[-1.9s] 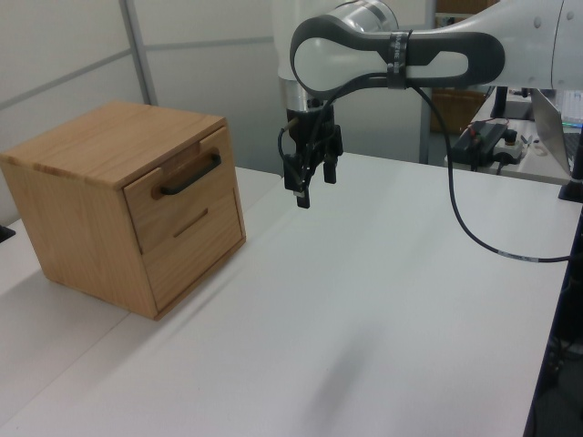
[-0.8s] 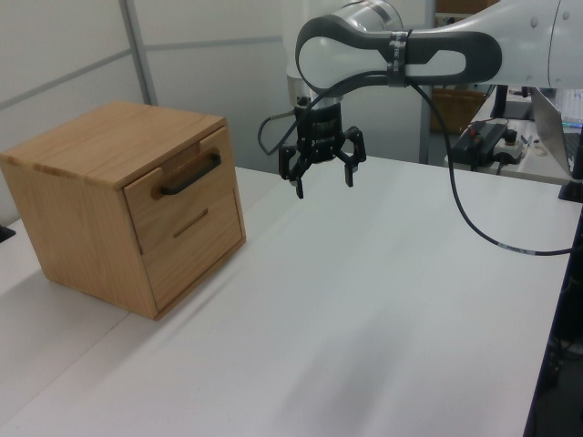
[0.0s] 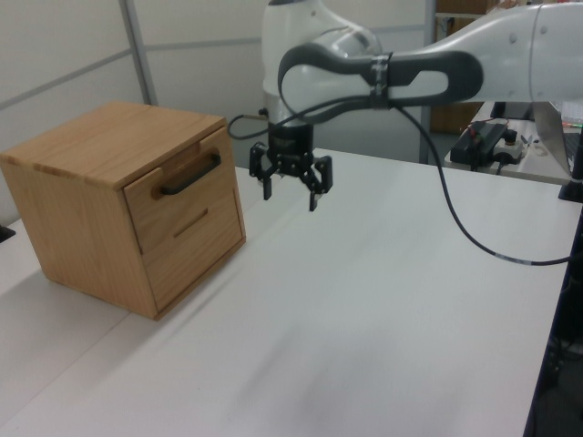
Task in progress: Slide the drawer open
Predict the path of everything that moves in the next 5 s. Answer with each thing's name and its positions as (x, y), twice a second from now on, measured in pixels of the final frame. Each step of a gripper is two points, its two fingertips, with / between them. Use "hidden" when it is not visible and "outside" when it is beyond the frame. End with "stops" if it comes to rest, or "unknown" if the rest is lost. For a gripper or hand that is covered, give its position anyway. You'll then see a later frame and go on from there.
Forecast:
wooden drawer with black handle: (149, 179) (149, 179) (149, 179) (149, 179) (149, 179) (149, 179) (150, 179) (161, 183) (173, 186) (182, 189) (182, 189)
gripper: (312, 208)/(270, 198) (247, 201)/(214, 175) (217, 182)/(192, 149) (203, 177)/(187, 152) (204, 188)/(189, 165) (199, 180)/(195, 174) (200, 181)/(196, 174) (214, 184)/(210, 177) (232, 188)/(227, 182) (242, 188)/(237, 183) (250, 182)/(244, 177)

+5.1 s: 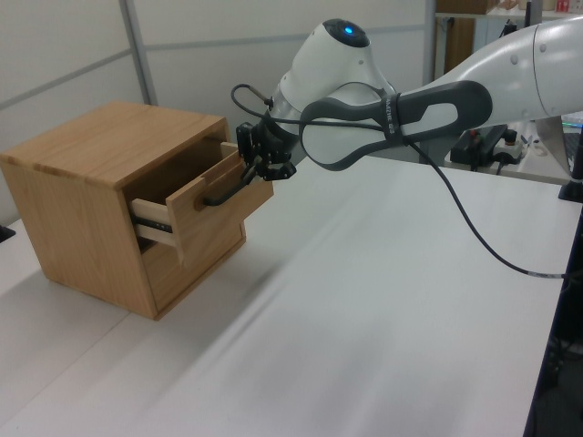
wooden drawer with black handle: (182, 189) (182, 189) (182, 189) (183, 189) (202, 195) (218, 200) (228, 202) stops
gripper: (249, 181)/(244, 177) (255, 196)/(235, 177) (248, 196)/(235, 183) (244, 191)/(239, 186) (265, 198)/(259, 194) (285, 206)/(279, 203) (301, 209)/(294, 206) (301, 209)/(296, 207) (323, 209)/(299, 201) (355, 195)/(308, 187) (361, 186)/(312, 192)

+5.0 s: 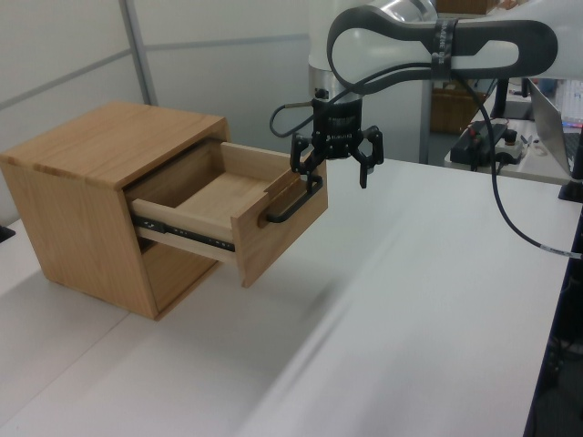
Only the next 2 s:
gripper: (361, 186)/(311, 191) (356, 184)/(317, 200) (359, 187)/(330, 209) (363, 190)/(336, 212) (367, 178)/(339, 200)

